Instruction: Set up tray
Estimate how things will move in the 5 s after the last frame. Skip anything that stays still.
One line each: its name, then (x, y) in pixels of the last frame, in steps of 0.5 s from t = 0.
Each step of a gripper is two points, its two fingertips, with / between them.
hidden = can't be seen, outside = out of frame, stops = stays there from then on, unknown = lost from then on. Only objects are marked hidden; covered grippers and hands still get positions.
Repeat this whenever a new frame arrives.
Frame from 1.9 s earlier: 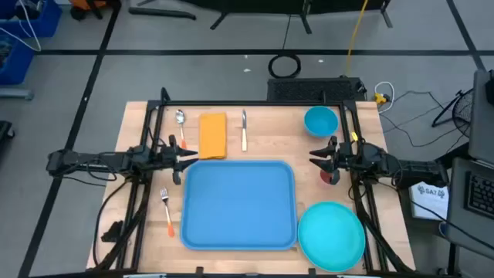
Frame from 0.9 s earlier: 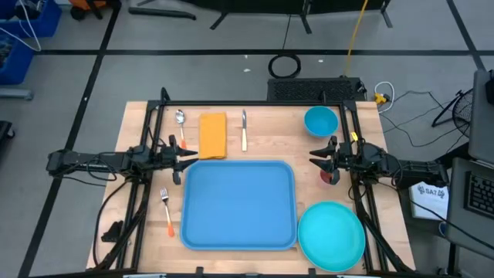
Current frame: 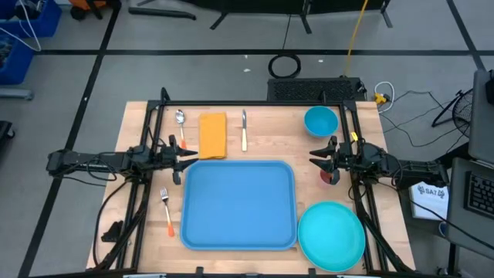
pink cup: (330, 177) (330, 177) (330, 177) (330, 177) (330, 177) (330, 177) (330, 177) (330, 177) (328, 176) (296, 168) (286, 168)
robot's right gripper: (311, 159)/(311, 153) (311, 159)/(311, 153) (313, 156)/(313, 150) (314, 149)/(315, 144) (315, 145)/(317, 141) (334, 151)/(338, 149) (341, 162)/(344, 160) (341, 170)/(346, 167) (335, 172)/(337, 170) (304, 161)/(305, 161) (290, 168)/(290, 168)

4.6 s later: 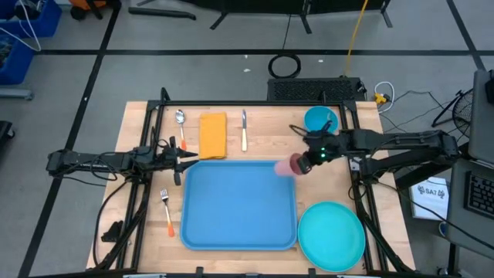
pink cup: (289, 166) (285, 168) (282, 170) (281, 170) (279, 169) (279, 169) (279, 169) (279, 169) (279, 169) (278, 169) (269, 171)
turquoise plate: (331, 236) (331, 236) (331, 236) (331, 236) (331, 236) (331, 236) (331, 236) (331, 236) (331, 236) (328, 236) (303, 228)
blue tray: (239, 205) (239, 205) (239, 205) (239, 205) (239, 205) (239, 205) (239, 205) (239, 205) (239, 205) (236, 205) (223, 202)
robot's right gripper: (298, 161)/(298, 161) (288, 167)/(288, 167) (286, 164)/(286, 164) (284, 167)/(287, 164) (281, 162)/(285, 158) (314, 191)/(318, 186) (336, 204)/(340, 200) (336, 204)/(341, 200) (333, 203)/(337, 199) (336, 207)/(336, 206) (322, 208)/(322, 208)

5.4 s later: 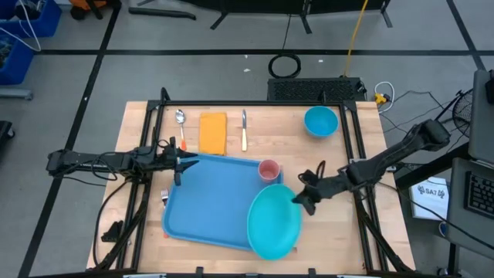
pink cup: (269, 171) (269, 171) (270, 173) (275, 176) stops
turquoise plate: (275, 222) (249, 228) (252, 228) (256, 226) stops
blue tray: (223, 202) (223, 202) (225, 205) (230, 208) (234, 210) stops
robot's right gripper: (292, 201)/(292, 201) (264, 200)/(264, 200) (270, 202)/(270, 202) (277, 202)/(277, 202) (277, 204)/(278, 201) (276, 205)/(278, 200) (277, 191)/(279, 186) (312, 135)/(314, 133) (332, 112)/(332, 112) (340, 118)/(342, 118) (337, 117)/(345, 115)

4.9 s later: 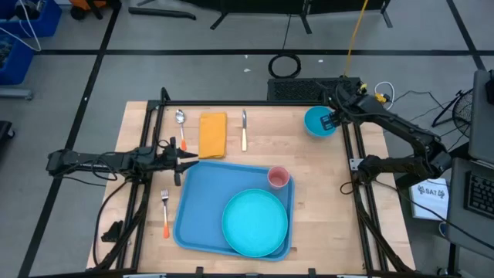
blue bowl: (320, 121) (324, 123) (327, 124) (322, 125) (312, 126) (299, 133) (279, 169) (260, 204) (253, 220) stops
robot's right gripper: (337, 118)/(345, 115) (336, 120)/(343, 118) (337, 126)/(343, 125) (335, 130)/(342, 129) (332, 127)/(334, 127) (310, 116)/(310, 116) (277, 152)/(277, 152) (257, 195)/(257, 195) (260, 200)/(260, 200) stops

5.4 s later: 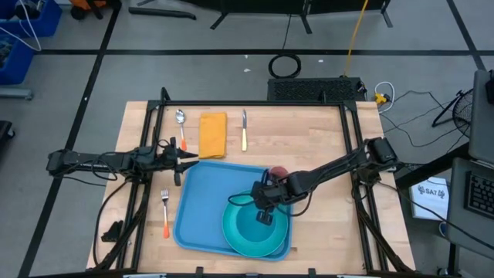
robot's left gripper: (198, 156)/(199, 162) (198, 152)/(199, 157) (183, 156)/(186, 158) (175, 188)/(180, 189) (163, 207)/(169, 206) (167, 210)/(174, 209) (162, 208)/(168, 208) (164, 211)/(170, 210) (167, 208)/(168, 208) (170, 209)/(174, 209) (172, 191)/(179, 190)
robot's right gripper: (259, 203)/(260, 200) (252, 188)/(253, 184) (279, 158)/(281, 154) (297, 137)/(299, 133) (301, 134)/(303, 130) (300, 134)/(303, 130) stops

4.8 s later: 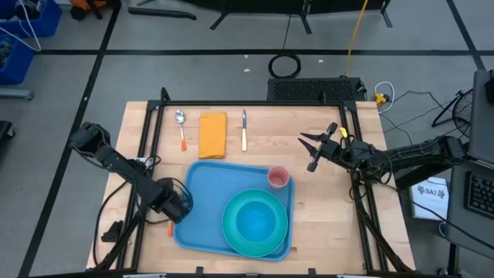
folded orange napkin: (212, 135) (212, 135) (212, 135) (212, 135) (212, 135) (216, 134) (218, 134) (220, 136) (221, 145) (218, 167) (210, 192)
robot's left gripper: (168, 204)/(175, 203) (176, 171)/(182, 171) (189, 146)/(195, 146) (192, 146)/(197, 145) (198, 147)/(203, 147) (206, 150)/(210, 150) (207, 151)/(211, 151) (212, 149)/(212, 149) (218, 152)/(218, 152) (210, 180)/(210, 180) (198, 210)/(198, 210)

